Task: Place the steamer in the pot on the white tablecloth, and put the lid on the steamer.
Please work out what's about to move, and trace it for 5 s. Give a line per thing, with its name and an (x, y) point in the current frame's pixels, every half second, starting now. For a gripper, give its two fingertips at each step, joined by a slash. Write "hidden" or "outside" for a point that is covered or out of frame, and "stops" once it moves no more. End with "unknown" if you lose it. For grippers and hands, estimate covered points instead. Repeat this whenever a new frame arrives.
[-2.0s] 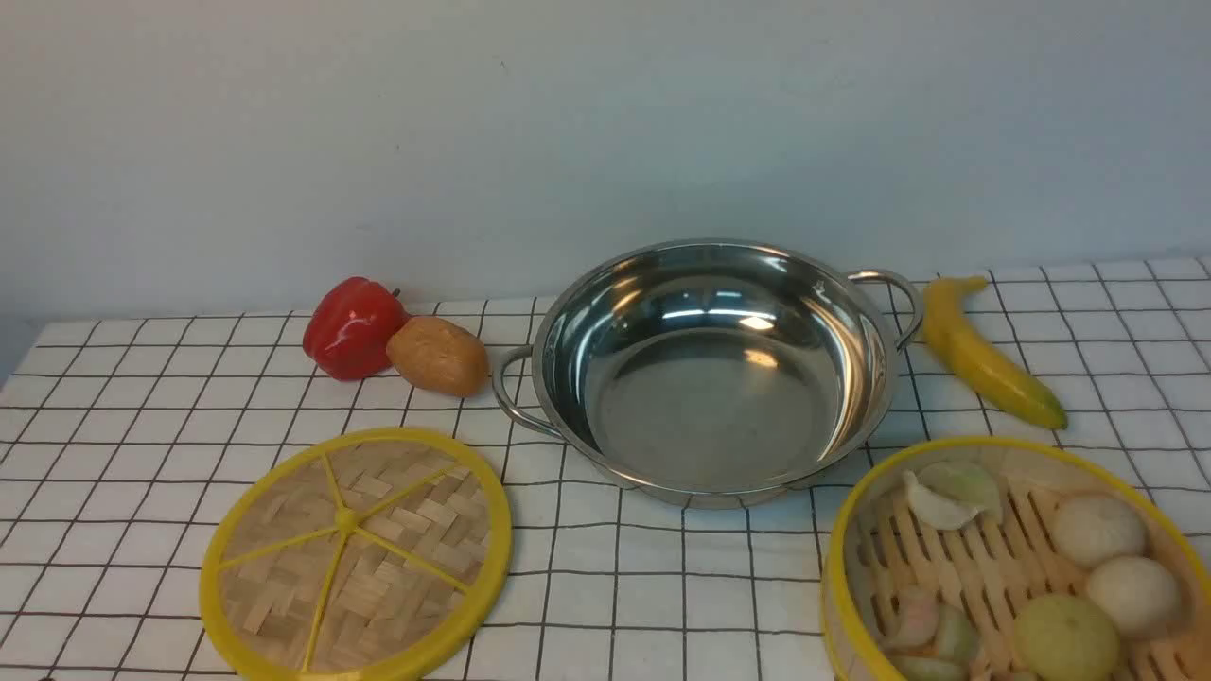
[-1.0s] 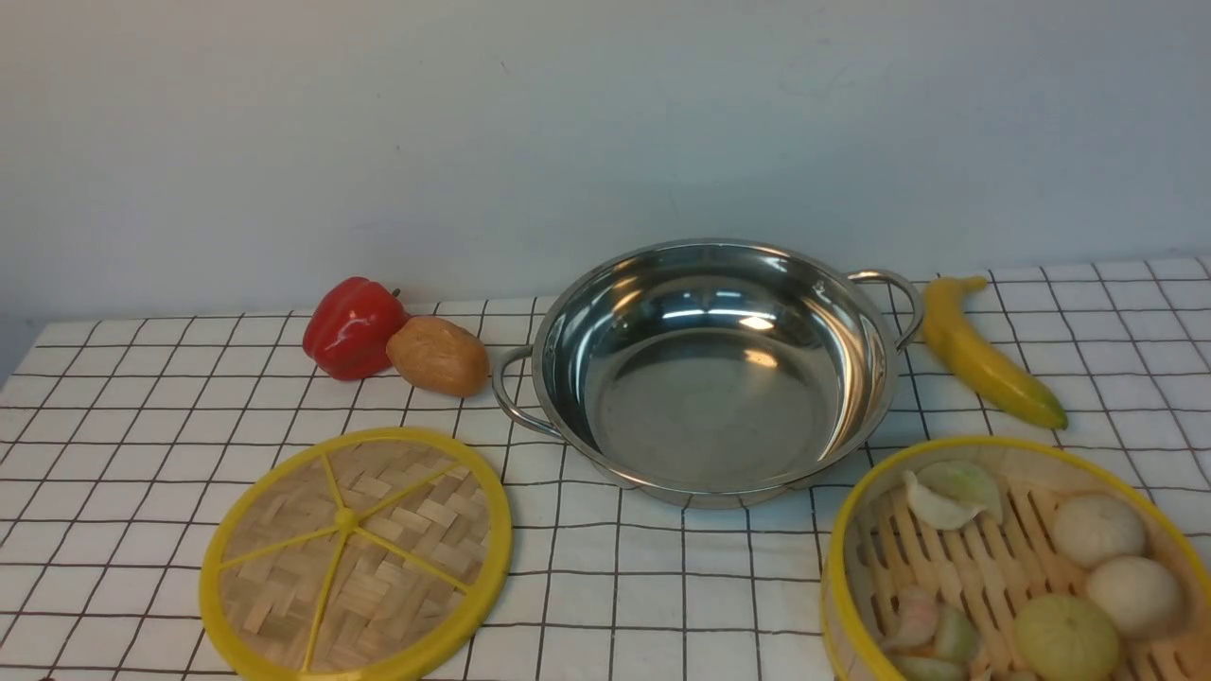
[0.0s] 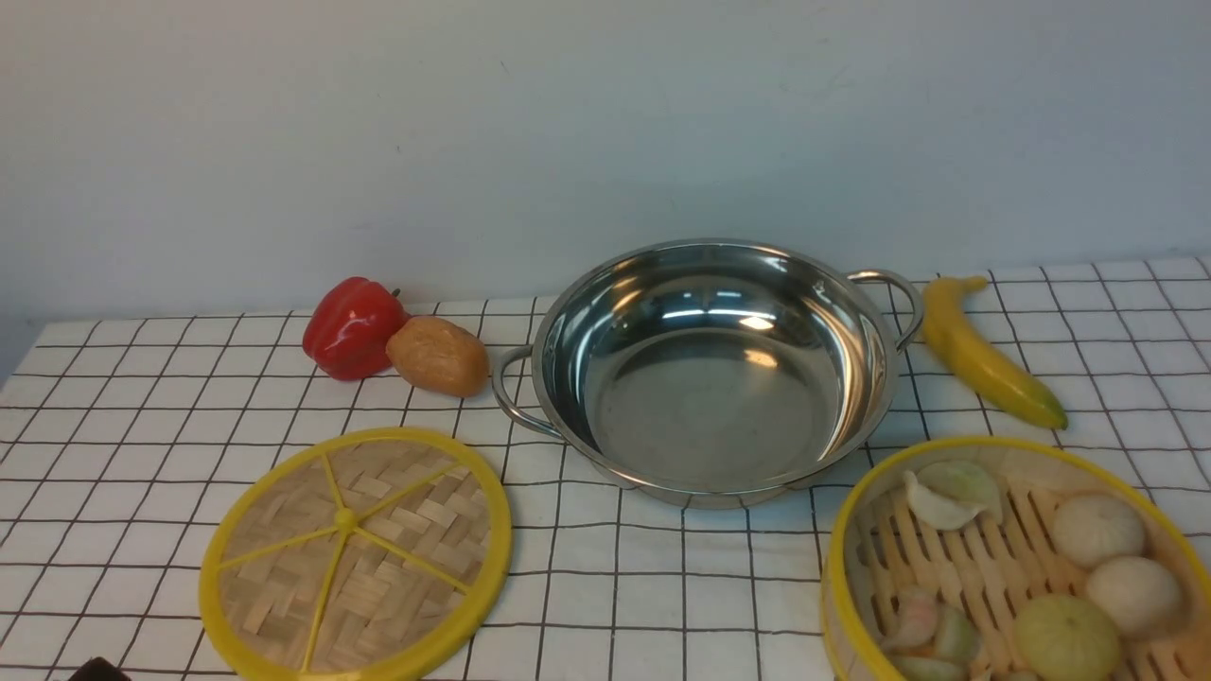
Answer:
bamboo steamer with dumplings: (1026, 592) (1026, 592) (1026, 592) (1026, 592) (1026, 592) (1027, 593) (1029, 594) (1067, 622) (1091, 564) (1038, 381) (810, 270)
robot's left gripper: outside/(113, 679) (24, 652)/(52, 629) outside (95, 554)/(147, 545) (153, 615)/(200, 609) (167, 602)/(213, 595) stops
robot's right gripper: outside outside outside outside outside outside (1200, 656)/outside outside outside outside (952, 239)/(966, 239)

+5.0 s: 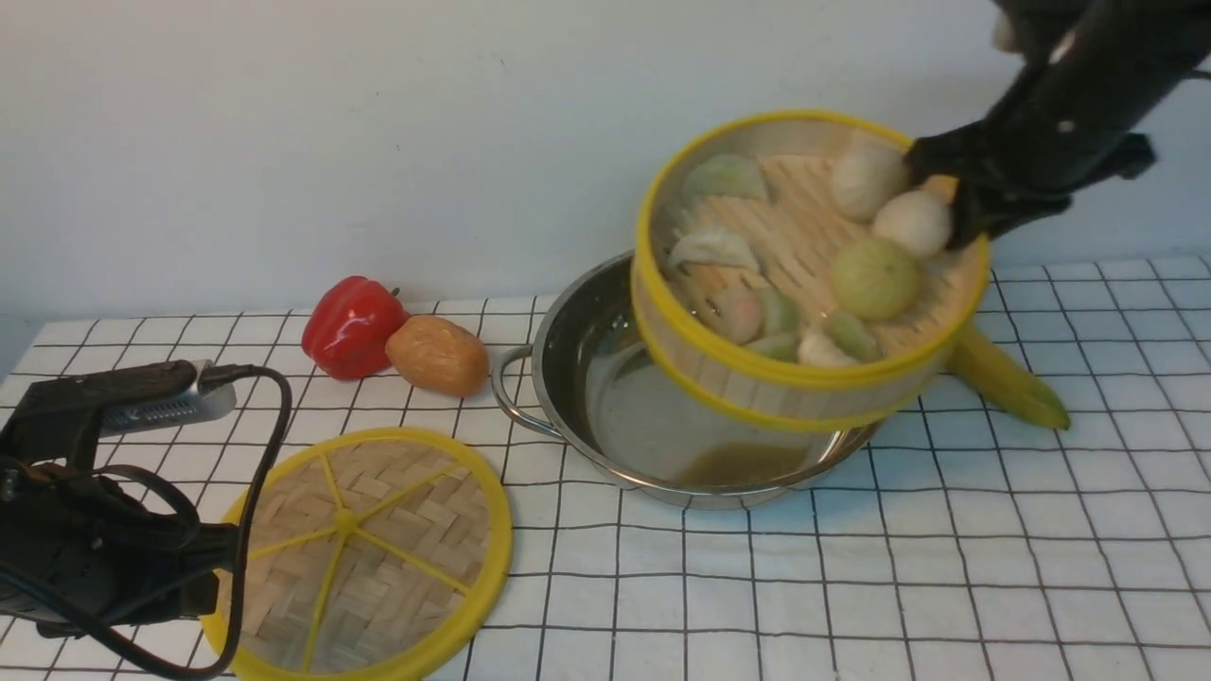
bamboo steamer with dumplings: (810, 270) (696, 340) (711, 363) stops
woven lid with yellow rim: (356, 556) (356, 556) (356, 556) (356, 556) (356, 556) (356, 556) (356, 556) (356, 556) (356, 556) (310, 556) (425, 353)
robot's left gripper: (168, 601)/(213, 595) (168, 601)/(213, 595) (168, 601)/(213, 595) (168, 601)/(213, 595) (189, 575)/(233, 571) (312, 453)/(349, 454) (309, 492)/(346, 495) (310, 487)/(347, 490) (330, 530)/(365, 533) (325, 528)/(344, 531) (364, 275)/(383, 281)
robot's right gripper: (952, 239)/(966, 239) (823, 297)/(834, 296) (831, 339)/(842, 338) (824, 344)/(839, 343) (802, 300)/(863, 297) outside outside outside outside outside outside

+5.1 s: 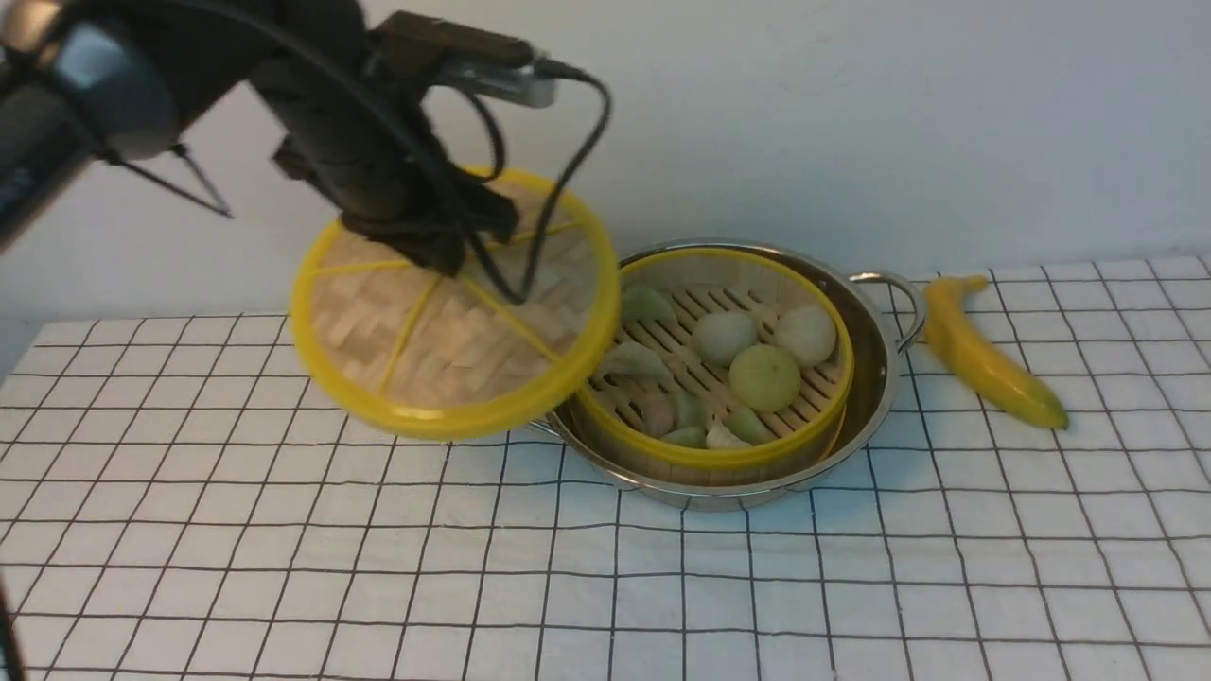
woven lid with yellow rim: (456, 303) (597, 303) (708, 306) (702, 324) (696, 340) (700, 348) (715, 352) (714, 353) (715, 348) (725, 312) (708, 301)
robot's left gripper: (435, 258)/(454, 265) (684, 242)/(701, 252) (695, 260)/(712, 270) (678, 240)/(696, 250) (683, 299)/(700, 310) (696, 306)/(712, 316) (709, 311)/(724, 322) (708, 304)/(723, 315) (712, 299)/(727, 309) (719, 268)/(735, 278) (702, 250)/(717, 261)

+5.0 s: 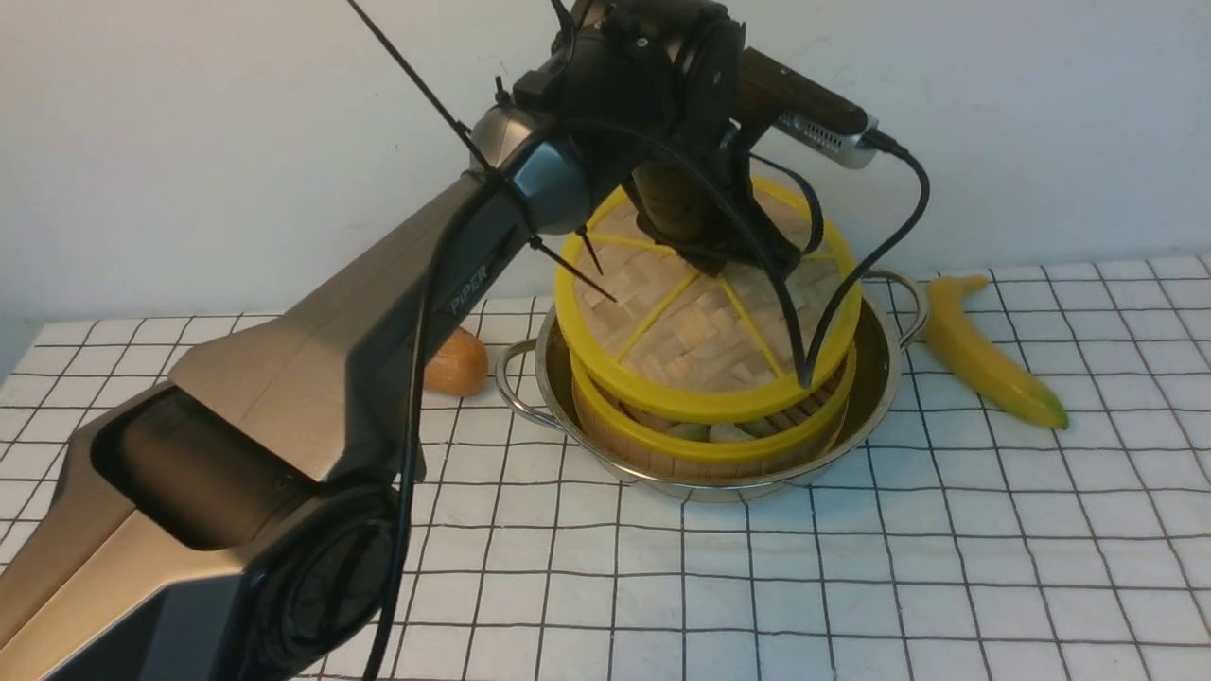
woven lid with yellow rim: (708, 301) (716, 306) (723, 310) (722, 305) (713, 292) (694, 342) (713, 342) stops
robot's left gripper: (702, 250)/(717, 261) (718, 243)/(734, 253) (714, 271)/(729, 281) (713, 235)/(729, 245) (690, 276)/(706, 287) (686, 291)/(701, 302) (705, 294)/(721, 305) (714, 299)/(729, 309) (712, 292)/(727, 303) stops

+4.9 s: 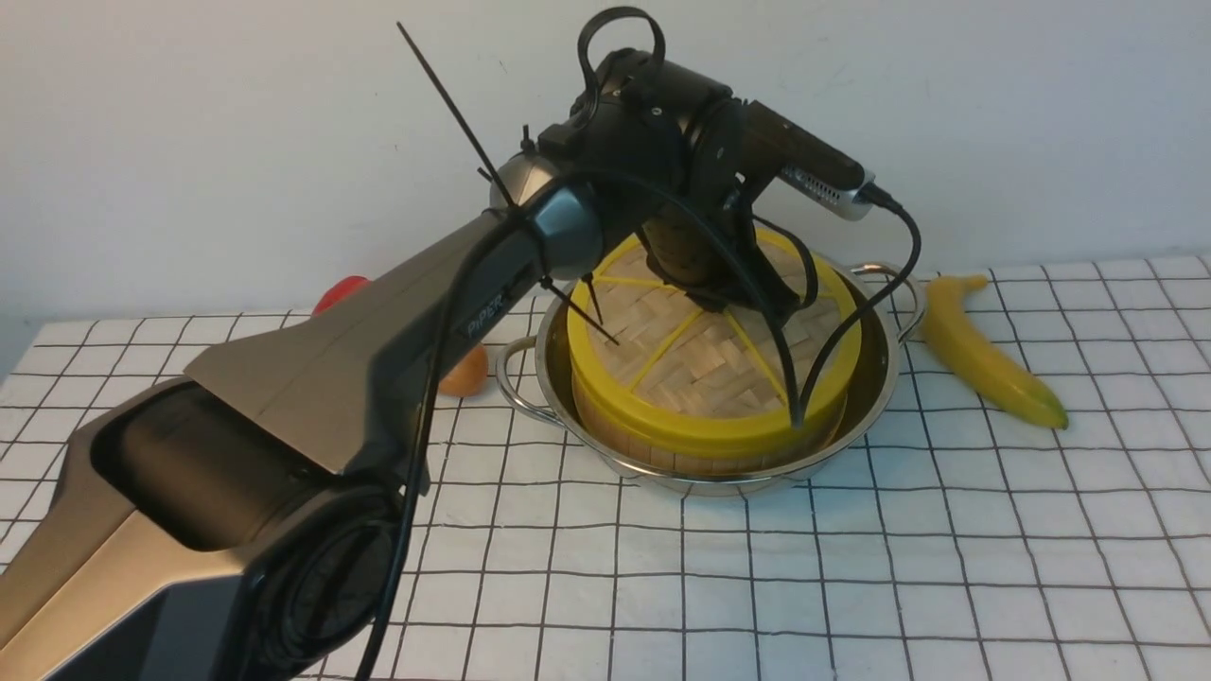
robot's left gripper: (710, 287)/(724, 298) (700, 283)/(714, 294) (704, 292)/(719, 302) (661, 268)/(718, 306) (618, 74)/(622, 77) (348, 265)/(348, 265) (221, 461)/(221, 461) (195, 461)/(198, 463) outside outside outside

